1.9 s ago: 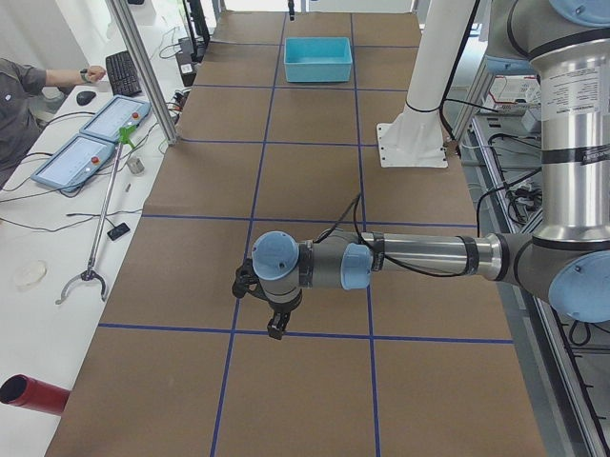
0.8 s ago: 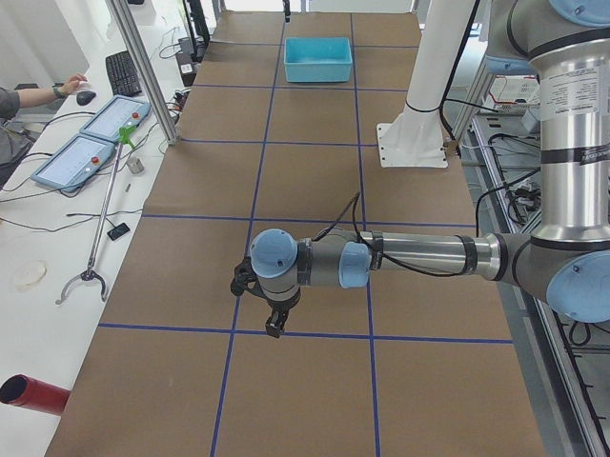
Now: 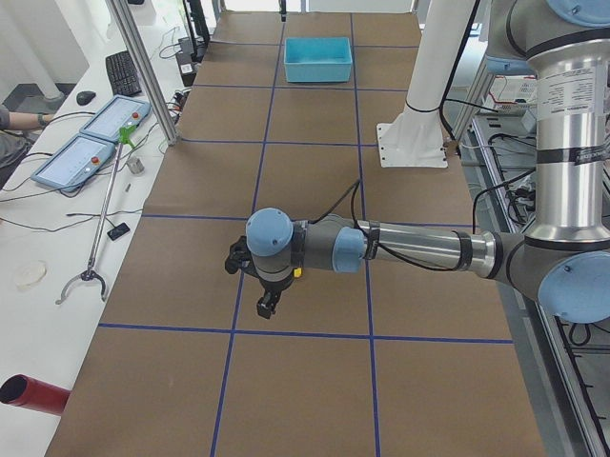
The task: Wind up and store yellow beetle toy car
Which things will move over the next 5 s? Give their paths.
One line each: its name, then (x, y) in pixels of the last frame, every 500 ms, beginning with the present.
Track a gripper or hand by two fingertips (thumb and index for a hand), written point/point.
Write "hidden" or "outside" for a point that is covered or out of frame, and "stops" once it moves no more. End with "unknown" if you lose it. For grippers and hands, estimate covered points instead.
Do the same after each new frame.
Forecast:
robot's left gripper: (272, 312)/(288, 281) (273, 257)/(294, 235) (274, 224)/(300, 210) (275, 219)/(303, 216) (280, 228)/(307, 227) (285, 241)/(311, 239) (285, 249)/(311, 247) (283, 248)/(309, 246) (282, 255)/(307, 252) (282, 257)/(307, 254) (286, 258)/(303, 257)

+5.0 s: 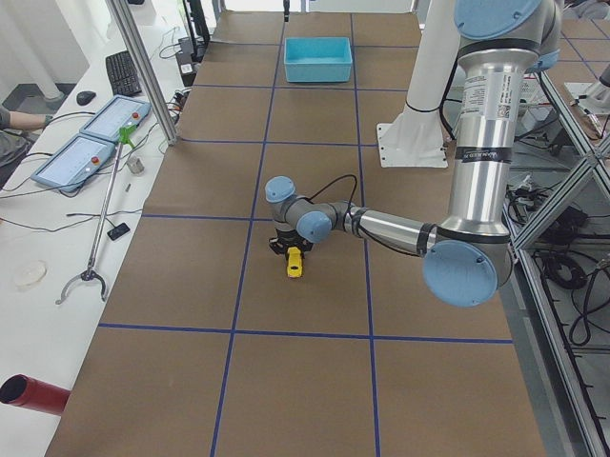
yellow beetle toy car: (295, 262) (296, 254) (298, 247) (299, 241) (299, 244) (300, 247) (301, 250) (302, 252) (303, 253) (303, 256) (303, 258)
human hand: (51, 120)/(58, 119) (51, 120)/(58, 119) (51, 120)/(58, 119) (49, 123)/(55, 123) (37, 134)/(40, 140) (25, 141)/(27, 148) (12, 148)/(14, 156) (4, 152)/(5, 160) (4, 151)/(5, 159) outside outside
robot's left gripper: (286, 258)/(303, 257) (288, 254)/(302, 253) (290, 240)/(304, 240) (293, 235)/(305, 235) (293, 239)/(305, 238) (294, 242)/(306, 241) (295, 244)/(307, 244) (297, 246)/(308, 246) (298, 248)/(310, 248) stops

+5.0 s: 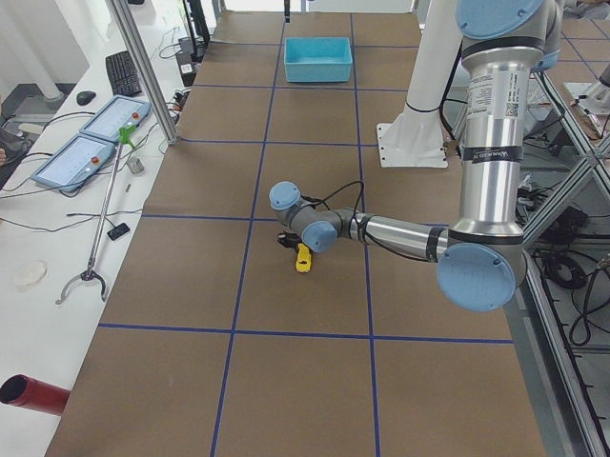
yellow beetle toy car: (303, 258) (302, 263) (300, 267) (299, 271) (298, 274) (297, 277) hidden hidden hidden (328, 135) (328, 134)
robot's left gripper: (298, 252)/(310, 252) (296, 256)/(308, 256) (295, 259)/(307, 260) (294, 264)/(306, 265) (293, 268)/(305, 269) (292, 270)/(304, 271) (289, 272)/(304, 273) (283, 273)/(310, 274) (282, 273)/(309, 274) (278, 275)/(305, 273) (271, 278)/(299, 271)

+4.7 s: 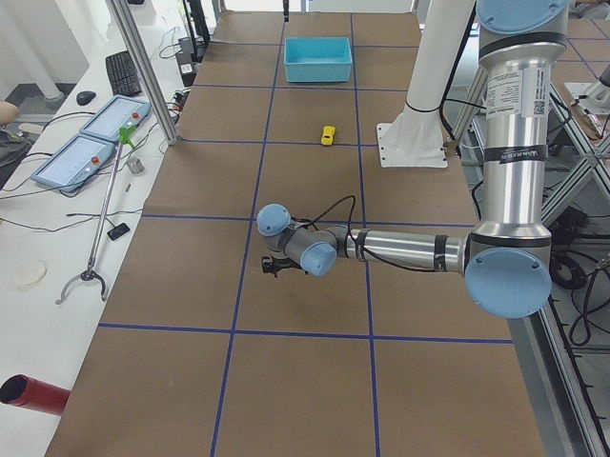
robot's left gripper: (276, 276)/(304, 272) (266, 278)/(294, 268) (261, 283)/(286, 265) (265, 294)/(284, 267) (276, 321)/(288, 288) (281, 332)/(291, 298) stops
robot's right gripper: (285, 37)/(285, 29) (282, 36)/(280, 28) (281, 39)/(276, 31) (286, 52)/(278, 44) (301, 63)/(289, 57) (324, 78)/(308, 76) (343, 101)/(325, 99) (345, 117)/(326, 115) (344, 124)/(324, 122) (339, 132)/(320, 129) (337, 136)/(318, 133)

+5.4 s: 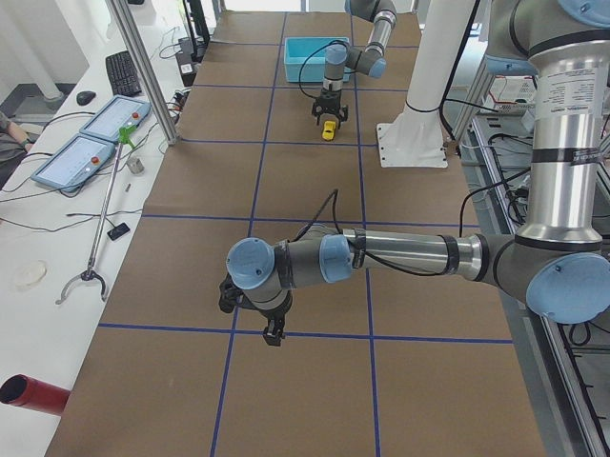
yellow beetle toy car: (329, 130) (327, 124) (324, 118) (322, 112) (317, 86) (312, 59) (311, 47) (315, 53) (317, 56) (318, 58) (318, 62)
robot's right gripper: (337, 137)/(318, 134) (335, 139)/(320, 136) (331, 134)/(322, 133) (322, 112)/(312, 111) (306, 84)/(298, 83) (308, 61)/(299, 61) (316, 57)/(308, 58) (318, 66)/(310, 66) (321, 72)/(313, 73) (322, 73)/(314, 75) (325, 69)/(309, 72)

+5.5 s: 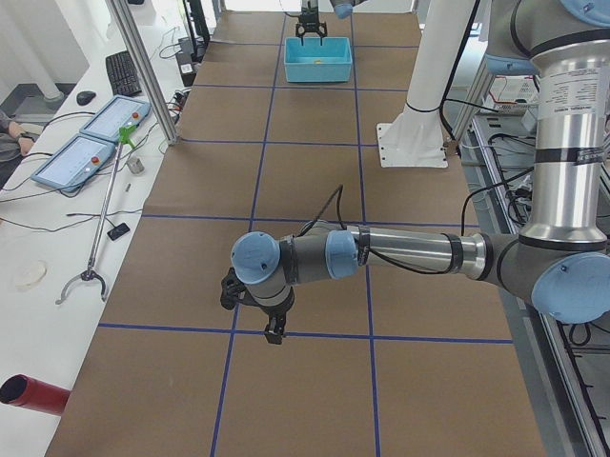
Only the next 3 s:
human hand: (22, 148)/(24, 155) outside outside outside outside outside (58, 114)/(66, 115)
robot's right gripper: (316, 53)/(299, 53) (310, 23)/(297, 20) (316, 9)/(308, 5) (305, 8)/(304, 1) (300, 10)/(301, 2) (301, 17)/(301, 9) (300, 19)/(300, 11)

